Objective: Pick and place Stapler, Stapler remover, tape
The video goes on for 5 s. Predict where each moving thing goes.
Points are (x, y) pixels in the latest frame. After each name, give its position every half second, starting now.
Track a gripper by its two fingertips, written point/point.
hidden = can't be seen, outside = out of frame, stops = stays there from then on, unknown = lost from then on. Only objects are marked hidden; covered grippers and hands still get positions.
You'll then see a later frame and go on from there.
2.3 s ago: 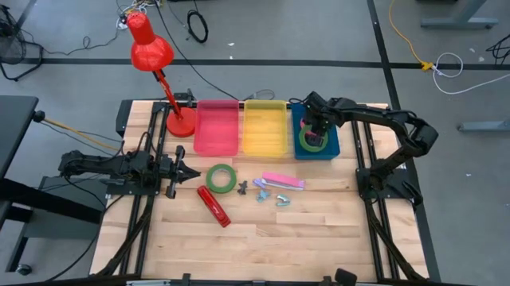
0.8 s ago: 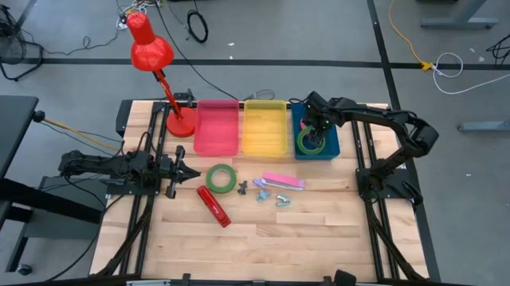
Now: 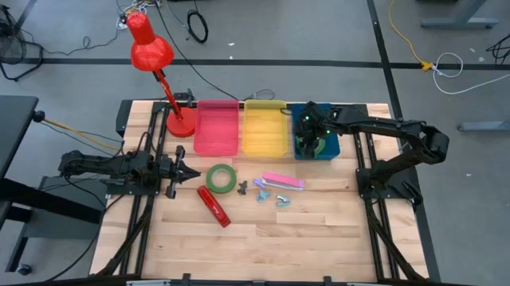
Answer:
pink stapler: (283, 181) (283, 181) (283, 181) (283, 181) (283, 181) (283, 181) (283, 181) (283, 181) (283, 179) (282, 173) (282, 167)
robot's right gripper: (294, 147)/(295, 137) (289, 164)/(289, 153) (286, 174)/(285, 163) (287, 182)/(285, 171) (283, 177)/(284, 164) (282, 181)/(283, 167) (283, 185)/(283, 171) (283, 187)/(283, 174) (283, 184)/(283, 177) (284, 184)/(284, 177) (284, 176)/(284, 169)

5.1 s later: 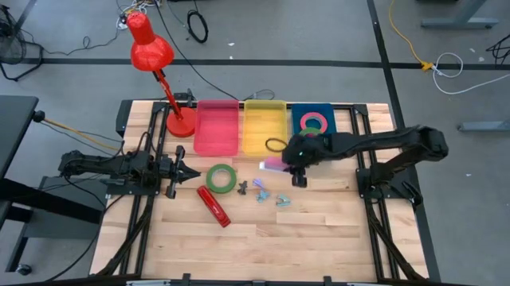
pink stapler: (282, 166) (278, 146) (275, 126) (269, 112) (266, 106) (266, 107) (267, 110) (268, 113) stops
robot's right gripper: (284, 171)/(284, 164) (283, 145)/(284, 138) (280, 130)/(282, 123) (270, 115)/(273, 109) (268, 110)/(271, 104) (266, 112)/(269, 107) (266, 116)/(269, 112) (267, 118)/(270, 113) (265, 118)/(270, 110) (265, 117)/(270, 108) (269, 123)/(274, 112)

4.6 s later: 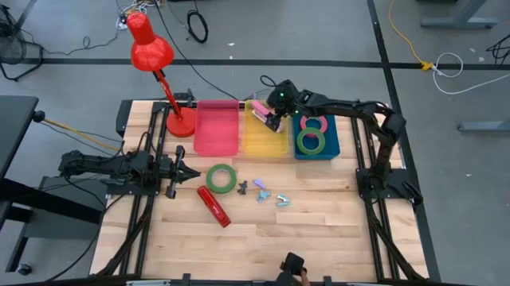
robot's right gripper: (265, 116)/(271, 107) (268, 124)/(273, 114) (269, 150)/(272, 139) (278, 166)/(281, 154) (286, 188)/(288, 177) (287, 196)/(287, 185) (284, 197)/(284, 186) (284, 194)/(285, 182) (284, 194)/(285, 181) (282, 197)/(283, 185) (282, 200)/(282, 190)

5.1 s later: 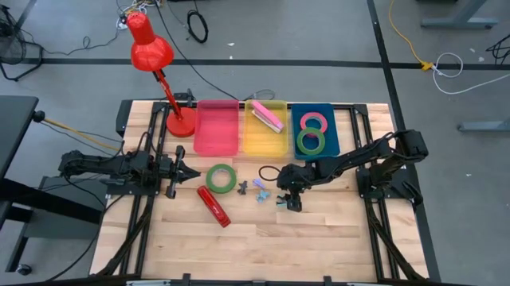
teal staple remover: (283, 200) (283, 200) (283, 200) (283, 200) (283, 199) (282, 191) (280, 178) (281, 172) (281, 167) (284, 160) (287, 154)
robot's left gripper: (201, 174)/(201, 175) (201, 174)/(201, 175) (201, 174)/(201, 175) (201, 174)/(201, 175) (201, 174)/(201, 175) (201, 174)/(201, 175) (201, 174)/(201, 175) (201, 174)/(201, 175) (198, 171)/(198, 172) (196, 159)/(196, 160) (192, 146)/(193, 152)
robot's right gripper: (282, 200)/(282, 190) (281, 200)/(281, 190) (281, 199)/(281, 192) (281, 196)/(281, 194) (281, 195)/(281, 195) (279, 191)/(279, 191) (280, 168)/(280, 168) (282, 163)/(282, 163) (281, 163)/(281, 163) (285, 154)/(285, 154) (288, 148)/(288, 148)

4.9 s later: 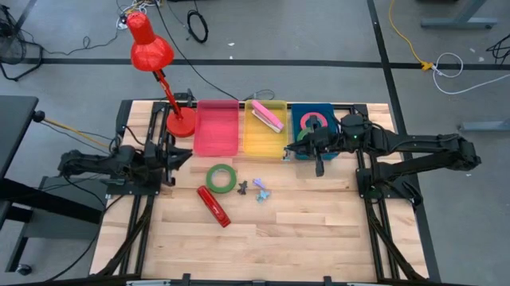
robot's left gripper: (192, 150)/(192, 153) (201, 136)/(204, 150) (220, 134)/(222, 151) (243, 137)/(243, 155) (267, 142)/(266, 160) (280, 145)/(277, 163) (281, 146)/(278, 164) (284, 142)/(282, 160) (285, 151)/(281, 169) (285, 143)/(282, 162) (286, 142)/(285, 159)
robot's right gripper: (288, 148)/(288, 148) (288, 148)/(288, 148) (289, 153)/(289, 153) (290, 156)/(290, 156) stops

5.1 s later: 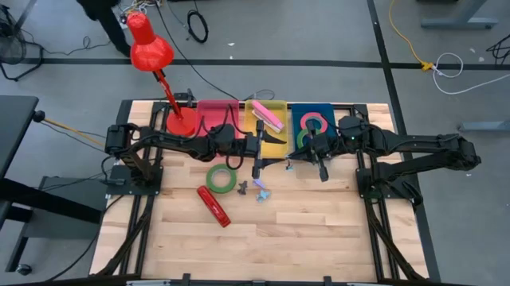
teal staple remover: (289, 163) (289, 163) (289, 163) (288, 160) (288, 161) (288, 161) (289, 161) (289, 159) (280, 144) (266, 129) (246, 122)
robot's left gripper: (286, 143)/(285, 159) (286, 149)/(285, 161) (286, 151)/(285, 159) (286, 154)/(285, 159) (285, 156)/(285, 158) (285, 157)/(285, 157) (285, 157)/(285, 157) (284, 154)/(284, 154) (277, 141)/(277, 141) (262, 125)/(262, 125) (248, 121)/(248, 121)
robot's right gripper: (290, 157)/(290, 157) (290, 157)/(290, 157) (290, 158)/(290, 157) (290, 155)/(290, 155) (290, 156)/(290, 156) (290, 156)/(290, 156) (290, 156)/(289, 153) (290, 159)/(288, 149) (290, 149)/(291, 139) (292, 139)/(293, 135) (294, 139)/(294, 139)

